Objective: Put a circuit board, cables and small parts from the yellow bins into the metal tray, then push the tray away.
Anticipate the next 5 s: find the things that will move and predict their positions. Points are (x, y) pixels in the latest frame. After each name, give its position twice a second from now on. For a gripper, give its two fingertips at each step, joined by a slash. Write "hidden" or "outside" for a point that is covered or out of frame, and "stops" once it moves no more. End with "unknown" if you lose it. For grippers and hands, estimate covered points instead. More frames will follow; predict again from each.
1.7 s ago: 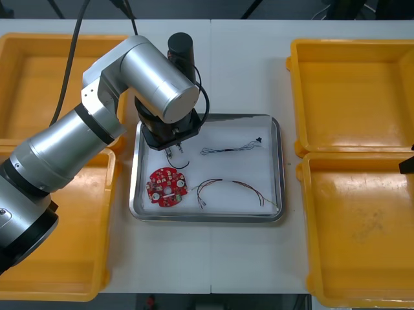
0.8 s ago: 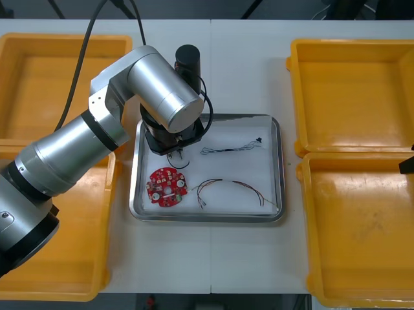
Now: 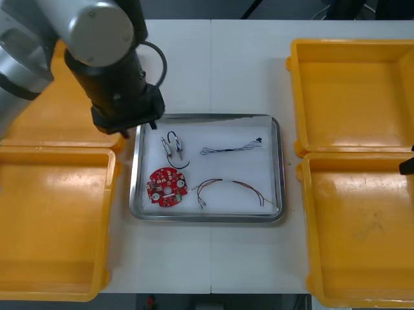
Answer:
metal tray: (207, 168) (207, 168) (207, 168) (207, 168) (207, 168) (207, 168) (207, 168) (207, 168) (207, 169) (207, 159) (206, 131)
small silver part with black wire: (178, 144) (178, 144) (178, 144) (178, 144) (178, 144) (178, 144) (178, 144) (178, 144) (178, 144) (178, 136) (177, 110)
small silver part with black wire: (169, 152) (169, 152) (169, 152) (169, 152) (169, 152) (169, 152) (169, 152) (169, 152) (169, 152) (170, 144) (169, 118)
red circuit board: (167, 187) (167, 187) (167, 187) (167, 187) (167, 187) (167, 187) (167, 187) (167, 187) (167, 187) (167, 178) (166, 149)
black and white bundled cable: (233, 148) (233, 148) (233, 148) (233, 148) (233, 148) (233, 148) (233, 148) (233, 148) (233, 149) (233, 140) (230, 114)
multicolored curved cable: (230, 190) (230, 190) (230, 190) (230, 190) (230, 190) (230, 190) (230, 190) (230, 190) (230, 191) (229, 182) (228, 152)
left gripper: (126, 138)/(155, 129) (59, 118)/(91, 115) (28, 125)/(57, 124) (20, 150)/(44, 148) (13, 174)/(31, 172) stops
right gripper: (399, 165)/(401, 174) (368, 166)/(371, 175) (329, 175)/(332, 183) (283, 190)/(286, 197) (238, 204)/(241, 211) (219, 216)/(221, 223) (212, 218)/(213, 225) (211, 219)/(211, 225) (211, 219)/(211, 224) (210, 210)/(210, 215) (207, 178)/(207, 183)

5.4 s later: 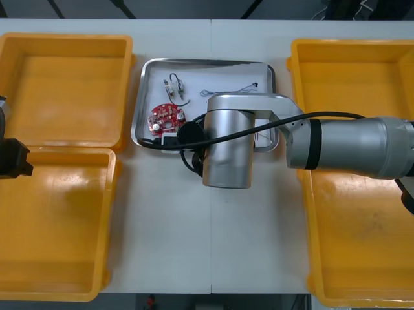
metal tray: (205, 105) (206, 85) (206, 65) (208, 58) stops
small silver part with black wire: (179, 85) (180, 67) (181, 49) (184, 42) stops
small silver part with black wire: (171, 92) (173, 73) (173, 55) (176, 48) stops
red circuit board: (167, 121) (170, 101) (171, 81) (173, 74) stops
black and white bundled cable: (230, 91) (230, 72) (230, 54) (232, 47) stops
multicolored curved cable: (227, 126) (228, 104) (227, 84) (229, 77) stops
right gripper: (206, 149)/(206, 154) (209, 125)/(209, 130) (209, 104)/(209, 109) (212, 96)/(212, 102) (214, 102)/(214, 107) (237, 103)/(239, 109) (292, 104)/(296, 110) (346, 109)/(351, 116) (373, 129)/(376, 137) (394, 147)/(396, 156) (391, 160)/(393, 168)

